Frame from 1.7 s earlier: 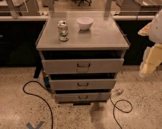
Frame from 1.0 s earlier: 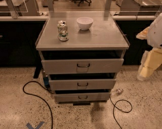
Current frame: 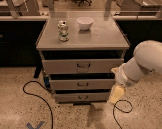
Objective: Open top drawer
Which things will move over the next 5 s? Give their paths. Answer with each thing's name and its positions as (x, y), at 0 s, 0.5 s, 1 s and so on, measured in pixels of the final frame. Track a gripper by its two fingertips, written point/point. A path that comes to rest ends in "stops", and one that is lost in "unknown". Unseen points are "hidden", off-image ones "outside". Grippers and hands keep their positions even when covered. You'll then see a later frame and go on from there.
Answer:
robot gripper: (111, 70)/(110, 103) (109, 65)/(104, 96) (106, 63)/(98, 91) (101, 63)/(93, 87) (99, 61)/(90, 85) (99, 59)/(88, 82) (98, 58)/(86, 80) (96, 57)/(85, 79) (91, 56)/(83, 77) (87, 55)/(81, 74) (86, 56)/(82, 70)

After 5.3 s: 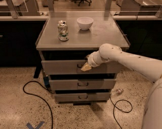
gray top drawer: (83, 63) (83, 64) (83, 64) (83, 65) (83, 66) (83, 67) (83, 69) (83, 70) (84, 71) stops
robot gripper: (85, 58)/(82, 70) (85, 59)/(82, 70) (85, 59)/(82, 70) (85, 60)/(82, 72) (85, 63)/(83, 75) (85, 65)/(83, 77) (85, 69)/(83, 81) (86, 71)/(84, 83) (86, 73)/(84, 85) (86, 74)/(84, 86) (86, 75)/(84, 88)

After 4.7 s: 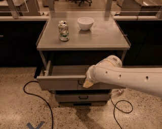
gray top drawer: (84, 72) (84, 72) (84, 73) (84, 73) (84, 74) (84, 75) (84, 75) (84, 76) (84, 76) (84, 77) (85, 78)
robot gripper: (86, 74)/(84, 87) (87, 76)/(84, 88) (87, 77)/(84, 90) (87, 77)/(84, 90) (87, 79)/(84, 92) (88, 80)/(84, 93) (88, 81)/(84, 94) (88, 82)/(84, 95) (88, 83)/(84, 96) (89, 84)/(85, 99) (89, 85)/(85, 101)

